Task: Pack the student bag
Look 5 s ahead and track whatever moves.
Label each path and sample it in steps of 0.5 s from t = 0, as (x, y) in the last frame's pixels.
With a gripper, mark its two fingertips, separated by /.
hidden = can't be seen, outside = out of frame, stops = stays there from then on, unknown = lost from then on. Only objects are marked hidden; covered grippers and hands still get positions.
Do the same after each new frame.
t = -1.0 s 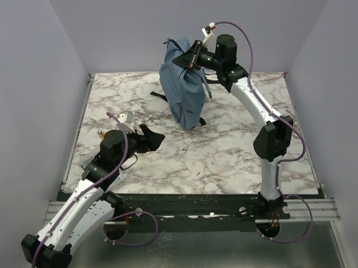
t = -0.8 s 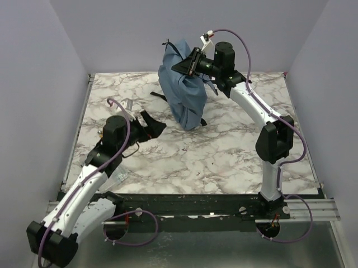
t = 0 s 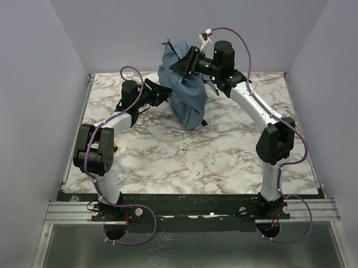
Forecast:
blue backpack: (182, 87) (175, 86) (175, 86) (177, 85) (177, 83) (178, 82) (180, 82) (179, 83) (176, 83) (174, 86) (173, 108)
robot's left gripper: (169, 94)/(171, 89) (160, 94)/(160, 94) (164, 93)/(164, 93) (165, 94)/(165, 94) (161, 95)/(161, 95) (158, 97)/(163, 91) (167, 91)/(173, 86) (165, 98)/(172, 92) (167, 96)/(167, 95) (162, 87)/(162, 87) (157, 117)/(157, 117)
robot's right gripper: (169, 69)/(173, 70) (174, 61)/(187, 63) (193, 93)/(204, 94) (190, 91)/(195, 91) (194, 86)/(200, 86) (194, 83)/(207, 86) (199, 82)/(211, 86) (204, 82)/(217, 85) (199, 92)/(211, 93) (199, 89)/(210, 91) (197, 99)/(207, 103)

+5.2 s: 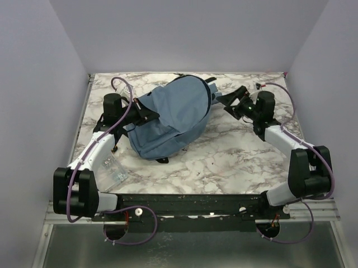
blue backpack: (172, 117) (172, 126) (172, 124) (206, 101) (230, 87) (226, 88) (191, 92) (191, 93) (200, 95) (209, 97) (218, 105)
robot's left gripper: (158, 114)/(158, 114) (161, 116)/(161, 116) (162, 116)/(162, 116) (152, 98)/(152, 98) (168, 106)/(168, 106) (170, 105)/(173, 103) (162, 100)/(166, 97) (167, 90)/(170, 87) (173, 89)/(176, 87) (170, 106)/(175, 103) (170, 107)/(175, 106)
robot's right gripper: (216, 98)/(223, 108) (223, 121)/(222, 135) (205, 115)/(204, 119) (233, 68)/(233, 68) (241, 70)/(241, 71) (226, 47)/(226, 47) (219, 64)/(219, 64) (217, 57)/(215, 63) (210, 59)/(212, 69) (228, 74)/(240, 84) (257, 72)/(277, 81)

